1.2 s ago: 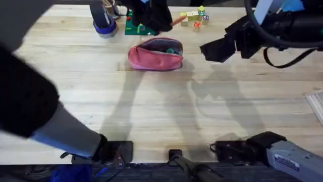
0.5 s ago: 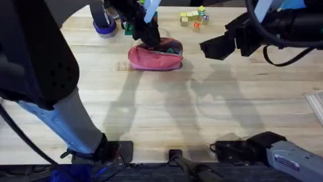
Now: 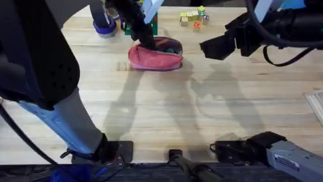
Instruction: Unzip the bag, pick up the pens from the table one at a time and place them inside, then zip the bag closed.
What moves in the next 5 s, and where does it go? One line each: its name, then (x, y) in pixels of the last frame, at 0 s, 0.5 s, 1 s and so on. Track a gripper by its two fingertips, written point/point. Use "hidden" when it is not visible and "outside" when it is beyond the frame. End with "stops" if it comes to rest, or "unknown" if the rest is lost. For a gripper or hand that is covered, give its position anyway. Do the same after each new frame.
robot's left gripper: (155, 45)/(155, 45) (152, 39)/(156, 51) (151, 39)/(157, 56) (145, 26)/(152, 45) (121, 19)/(129, 44) (106, 41)/(117, 65) (106, 45)/(117, 65) (111, 45)/(121, 65) (117, 52)/(125, 70) stops
robot's right gripper: (202, 42)/(225, 25) (202, 42)/(226, 25) (202, 42)/(226, 25) (202, 42)/(226, 25) (202, 34)/(226, 17) (197, 33)/(221, 20) (170, 38)/(194, 21) (131, 46)/(157, 42) (127, 42)/(153, 46) (120, 50)/(143, 53) (124, 50)/(144, 53)

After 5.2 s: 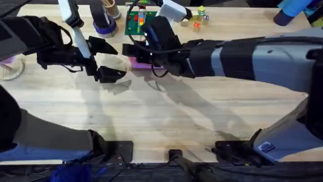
pink zippered pouch: (156, 53) (156, 54) (156, 54) (157, 58) (157, 58) (157, 58) (159, 59) stops
robot's left gripper: (118, 53)/(126, 71) (118, 53)/(126, 71) (118, 50)/(125, 68) (130, 44)/(136, 64) (135, 47)/(141, 66) (141, 56)/(141, 56) (141, 56)/(141, 56) (142, 56)/(142, 56) (144, 56)/(144, 56) (143, 57)/(143, 57) (141, 52)/(143, 61)
robot's right gripper: (129, 50)/(144, 53) (137, 51)/(138, 51) (139, 46)/(139, 46) (141, 47)/(141, 47) (141, 47)/(141, 47) (143, 45)/(143, 45) (165, 40)/(165, 40) (190, 36)/(190, 36) (194, 45)/(194, 45) (193, 41)/(207, 45) (198, 36)/(221, 37)

